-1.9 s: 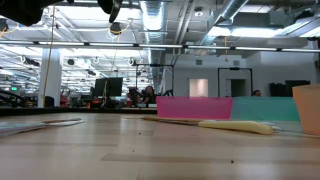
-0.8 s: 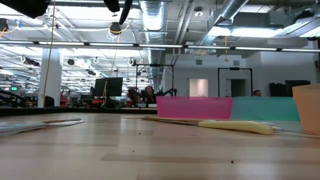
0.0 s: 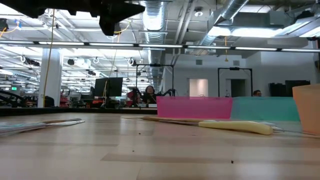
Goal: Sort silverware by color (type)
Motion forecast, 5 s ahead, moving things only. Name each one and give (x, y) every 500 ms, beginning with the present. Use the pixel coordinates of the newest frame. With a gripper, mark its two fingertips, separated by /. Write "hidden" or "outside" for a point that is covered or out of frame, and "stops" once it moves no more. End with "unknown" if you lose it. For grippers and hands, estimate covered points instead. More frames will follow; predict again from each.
knife with teal and white handle: (31, 127) (31, 127) (31, 127) (31, 127) (31, 127) (31, 127) (31, 127) (31, 127) (31, 127) (30, 127) (23, 128)
robot's left gripper: (145, 7)/outside (143, 19)/(143, 8) (143, 19)/(143, 9) (143, 20)/(143, 10) (142, 23)/(142, 14) (141, 31)/(140, 23) (93, 64)/(74, 58) (30, 68)/outside (34, 71)/outside (38, 104)/(2, 113) (37, 126)/outside
robot's right gripper: outside (306, 15)/(308, 18) outside outside outside outside outside outside outside outside outside

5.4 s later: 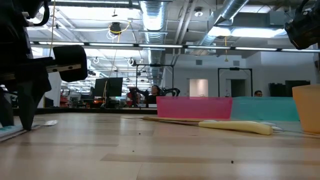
knife with teal and white handle: (18, 129) (47, 131) (48, 132) (48, 132) (49, 132) (66, 132) (91, 112) (93, 47) hidden hidden hidden
robot's left gripper: (20, 133)/(14, 135) (49, 120)/(49, 120) (64, 105)/(64, 105) (72, 108)/(50, 114) (60, 131)/(33, 138) (64, 150)/(60, 152) (109, 112)/(106, 112) (135, 13)/(133, 12) outside outside outside
robot's right gripper: outside outside outside outside outside outside (319, 51)/outside (280, 29)/(283, 47) outside outside outside

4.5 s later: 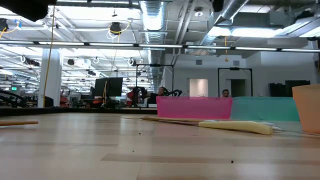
robot's left gripper: outside outside outside outside outside outside outside outside outside (174, 12)/outside (174, 14)/(171, 1)
robot's right gripper: outside outside outside outside outside outside outside outside outside (209, 1)/(209, 1) (249, 53)/(249, 53)

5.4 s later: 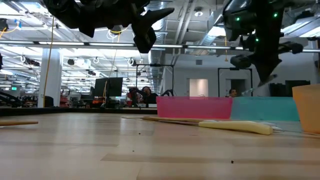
knife with cream handle: (218, 125) (218, 125) (218, 125) (218, 125) (218, 125) (218, 125) (218, 125) (218, 125) (214, 125) (191, 126) (189, 126)
robot's left gripper: (172, 7)/outside (171, 3)/outside outside outside (132, 53)/(121, 49) (161, 55)/(149, 55) (190, 80)/(182, 84) (193, 107)/(185, 113) (186, 130)/(177, 134) (160, 121)/(151, 122) (152, 108)/(147, 109)
robot's right gripper: (262, 79)/(262, 79) (256, 98)/(257, 98) (253, 99)/(257, 99) (235, 84)/(242, 85) (224, 38)/(229, 45) outside/(230, 16) (235, 1)/(234, 19) outside/(238, 8) stops

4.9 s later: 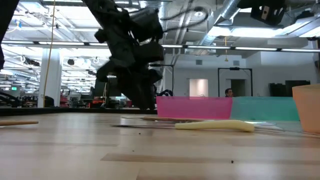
thin wooden knife: (168, 119) (168, 119) (166, 119) (158, 112) (155, 74) (153, 37) (132, 15) (124, 5) (124, 3) (124, 3) (128, 5)
robot's left gripper: (152, 108)/(146, 108) (142, 117)/(137, 118) (138, 127)/(134, 129) (137, 123)/(137, 123) (143, 80)/(143, 80) (153, 41)/(153, 41) (139, 5)/(139, 5) outside outside outside outside
robot's right gripper: outside/(239, 7) outside/(239, 7) outside/(237, 10) outside/(235, 11) outside/(230, 13) outside/(229, 12) (204, 23)/(211, 32) (150, 7)/(157, 22) outside outside outside

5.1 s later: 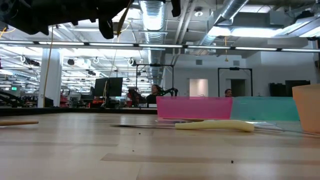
thin wooden knife: (129, 6) (146, 28) (178, 64) (192, 82) (190, 91) (186, 100) (186, 100) hidden hidden hidden hidden
robot's left gripper: outside (133, 42)/(134, 36) (129, 59)/(130, 52) (127, 63)/(128, 58) (125, 68)/(127, 62) (125, 68)/(127, 62) (125, 68)/(126, 63) (121, 74)/(123, 69) (118, 75)/(117, 70) (92, 71)/(83, 64) (52, 96)/(41, 91)
robot's right gripper: outside (147, 14)/(148, 15) (176, 60)/(177, 60) (190, 75)/(191, 75) (189, 93)/(190, 93) (188, 103)/(188, 103) (186, 105)/(187, 104) (185, 105)/(187, 104) (181, 79)/(185, 79) (196, 10)/(199, 16) (206, 1)/(209, 7)

